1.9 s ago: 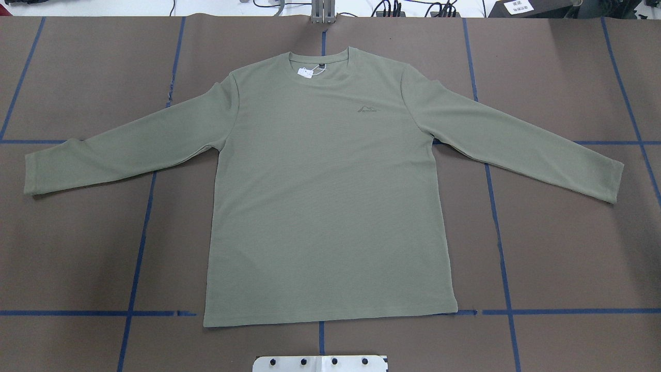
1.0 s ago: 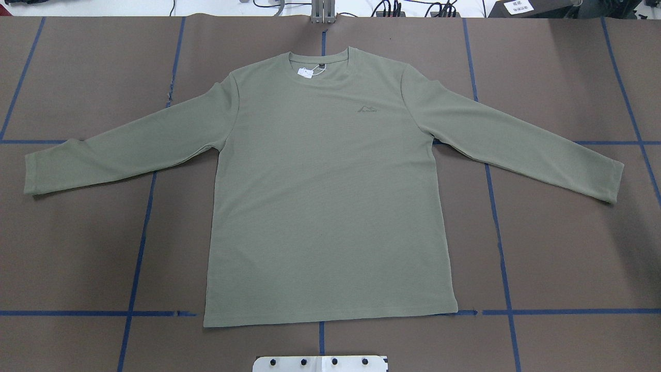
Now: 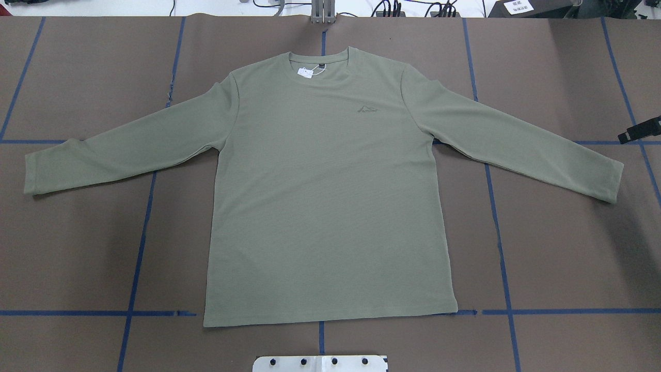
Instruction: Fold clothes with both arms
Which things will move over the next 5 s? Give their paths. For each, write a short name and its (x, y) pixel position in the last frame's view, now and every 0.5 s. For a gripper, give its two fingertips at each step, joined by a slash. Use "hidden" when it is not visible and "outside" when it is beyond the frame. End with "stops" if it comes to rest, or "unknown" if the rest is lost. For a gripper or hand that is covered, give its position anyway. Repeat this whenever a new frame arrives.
olive green long-sleeve shirt: (325, 184) (325, 184) (325, 184) (325, 184) (325, 184) (325, 184) (324, 184) (319, 183) (313, 183) (305, 185) (304, 187)
robot's right gripper: (607, 153)/(637, 145) (599, 165)/(630, 159) (599, 172)/(629, 166) (599, 177)/(629, 171) (604, 179)/(620, 176) (606, 173)/(607, 173) (578, 155)/(579, 155) (512, 114)/(513, 114) (401, 88)/(402, 88) (269, 88)/(270, 88) (227, 136)/(228, 136)

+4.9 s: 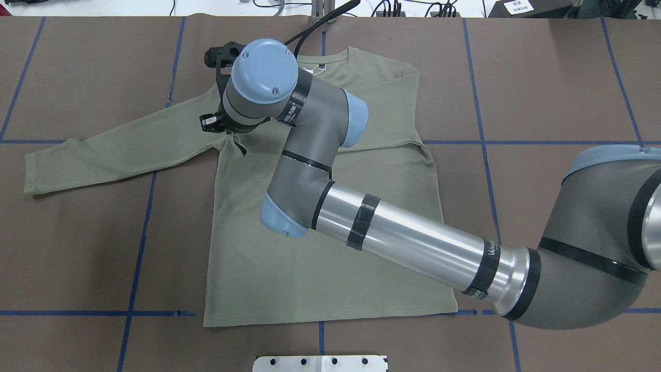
robot's left gripper: outside outside outside outside outside outside/(33, 151) (4, 173)/(42, 169) (5, 175)/(41, 171) (7, 174)/(42, 170) (12, 177)/(46, 173) (20, 178)/(41, 175)
robot's right gripper: (229, 128)/(231, 128) (231, 138)/(232, 137) (208, 132)/(217, 130) (184, 133)/(223, 127) (207, 123)/(252, 123) (334, 108)/(380, 108) (458, 120)/(504, 116) (481, 124)/(527, 122) stops

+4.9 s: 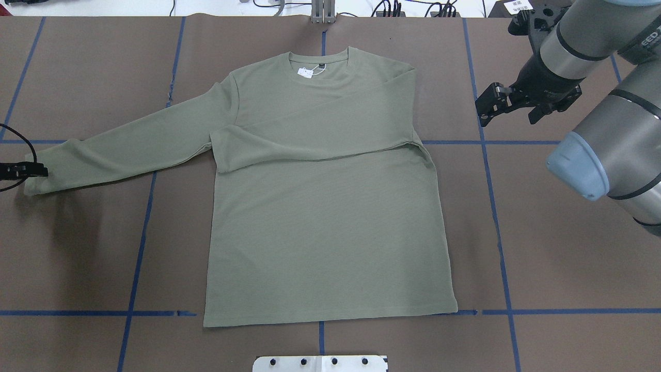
olive green long-sleeve shirt: (304, 187) (304, 187) (304, 187) (308, 187) (314, 188) (320, 190) (327, 191) stops
robot's left gripper: (17, 178)/(43, 175) (30, 176)/(36, 175) (43, 172)/(44, 172) (84, 143)/(85, 143) (166, 92)/(168, 92) (277, 60)/(278, 59) (350, 102)/(351, 101) (387, 120)/(388, 119) (424, 140)/(430, 132) (396, 164)/(423, 134) (325, 153)/(355, 124)
robot's right gripper: (483, 123)/(528, 120) (485, 120)/(531, 118) (494, 123)/(540, 121) (526, 141)/(572, 137) (556, 152)/(603, 146) (564, 150)/(611, 144) (566, 147)/(613, 143) (566, 147)/(612, 143) (565, 147)/(611, 143) (561, 144)/(608, 140) (547, 145)/(592, 142)

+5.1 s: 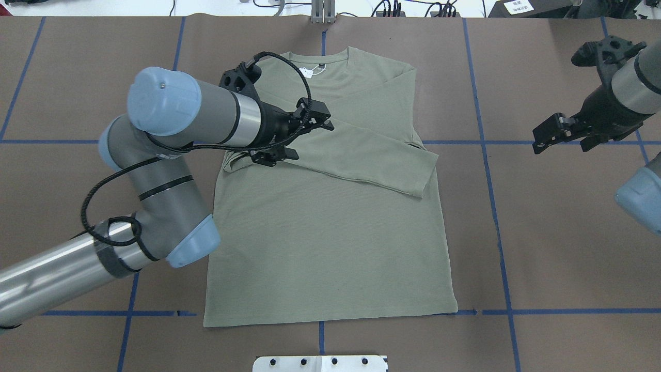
robot's left gripper: (302, 153)/(333, 127) (227, 171)/(266, 156) (180, 189)/(220, 182) (178, 191)/(219, 184) (180, 191)/(220, 184) (181, 191)/(222, 183) (181, 191)/(222, 183) (181, 191)/(222, 183) (181, 191)/(222, 183) (182, 199)/(223, 192) (203, 266)/(244, 257)
robot's right gripper: (536, 150)/(581, 148) (484, 192)/(525, 194) (435, 262)/(477, 264) (427, 294)/(468, 296) (430, 299)/(470, 301) (434, 305)/(467, 306) (435, 306)/(469, 307) (438, 308)/(466, 309) (448, 310)/(451, 310) (444, 306)/(446, 306) (431, 293)/(433, 293)

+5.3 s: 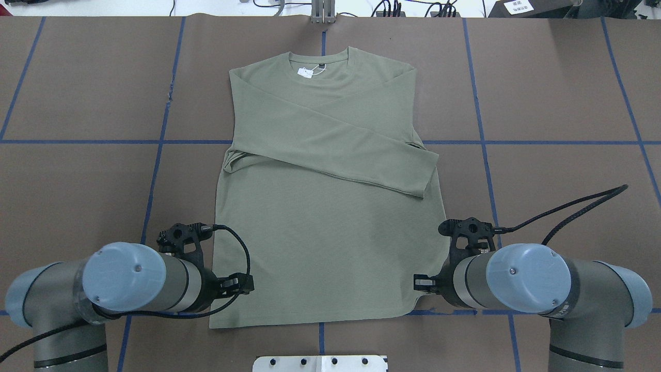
olive green long-sleeve shirt: (328, 192) (327, 192) (327, 192) (327, 192) (327, 192) (327, 192) (329, 197) (332, 226) (333, 249) (329, 219) (325, 193)
robot's left gripper: (205, 296)/(246, 287) (201, 311)/(242, 302) (201, 311)/(239, 303) (204, 312)/(236, 304) (217, 310)/(228, 307) (224, 310)/(225, 310) (212, 316)/(213, 316) (215, 360)/(215, 360) outside (195, 326)/(196, 326) (179, 228)/(180, 227)
robot's right gripper: (429, 287)/(431, 287) (429, 281)/(431, 282) (429, 280)/(431, 280) (430, 279)/(432, 279) (430, 278)/(432, 279) (430, 278)/(432, 279) (440, 282)/(443, 282) (465, 329)/(468, 329) (477, 344)/(479, 344) (464, 260)/(466, 261) (450, 180)/(452, 181)

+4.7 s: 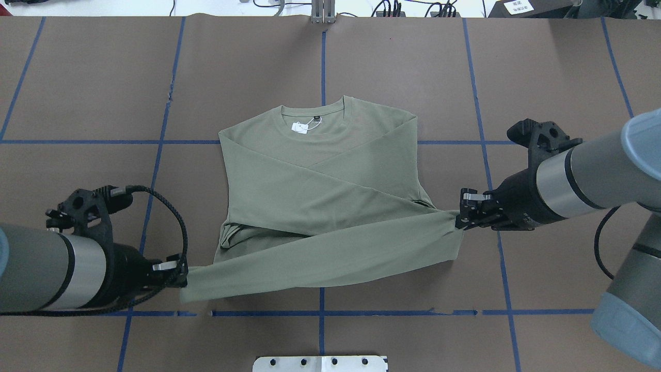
olive green long-sleeve shirt: (326, 198) (325, 189) (323, 179) (322, 173) (322, 172) (322, 170) (321, 168) (321, 166) (321, 164) (324, 167) (325, 168)
robot's left gripper: (184, 279)/(185, 279) (183, 195)/(183, 194) (183, 146)/(184, 146) (196, 130)/(197, 130) (203, 128)/(204, 128) (204, 127)/(205, 127) (200, 126)/(200, 126) (199, 124)/(200, 124) (198, 121)/(199, 121) (198, 119)/(201, 118) (184, 122)/(214, 111)
robot's right gripper: (457, 221)/(460, 222) (439, 154)/(441, 155) (429, 121)/(431, 122) (425, 105)/(426, 106) (411, 98)/(413, 99) (409, 96)/(410, 97) (412, 93)/(414, 94) (416, 92)/(418, 93) (413, 88)/(415, 89) (411, 86)/(415, 88) (401, 83)/(427, 94)

